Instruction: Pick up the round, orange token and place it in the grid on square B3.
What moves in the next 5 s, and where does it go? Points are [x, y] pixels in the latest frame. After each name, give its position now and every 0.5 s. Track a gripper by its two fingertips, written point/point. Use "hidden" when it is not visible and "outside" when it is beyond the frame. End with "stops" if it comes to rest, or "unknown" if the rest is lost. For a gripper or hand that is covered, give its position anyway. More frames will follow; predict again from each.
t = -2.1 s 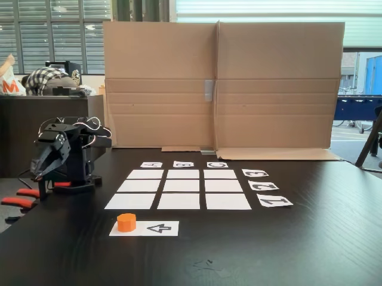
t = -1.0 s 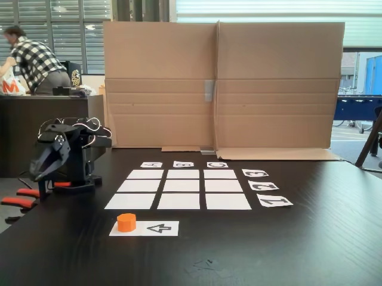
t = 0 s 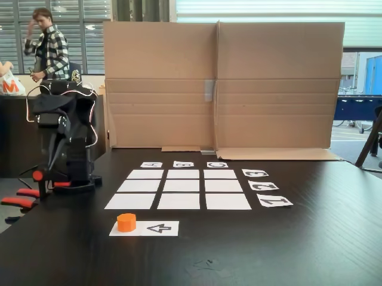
round orange token: [127, 222] [127, 222] [127, 222] [127, 222] [127, 222] [127, 222] [127, 222] [127, 222] [126, 219] [125, 210] [153, 159]
gripper: [47, 171]/[47, 171] [50, 171]/[47, 171] [51, 180]/[60, 187] [69, 190]/[96, 200] [91, 202]/[128, 214] [107, 206]/[148, 216] [116, 209]/[161, 218] [120, 213]/[165, 222] [121, 222]/[130, 224] [121, 212]/[130, 213] [149, 164]/[158, 161]

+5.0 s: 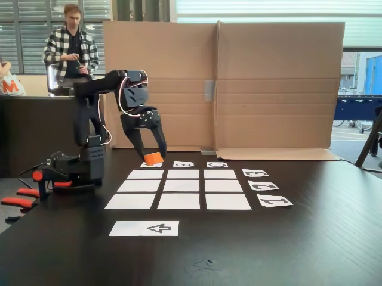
round orange token: [153, 159] [171, 138] [181, 148] [186, 160] [183, 166] [181, 169] stops
gripper: [149, 164]/[158, 161] [168, 139]/[175, 136] [175, 151]/[181, 148] [181, 163]/[187, 161] [177, 168]/[183, 166] [174, 172]/[181, 170] [171, 173]/[195, 171] [165, 171]/[198, 162] [155, 165]/[187, 141] [67, 172]/[69, 164] [31, 177]/[31, 177]

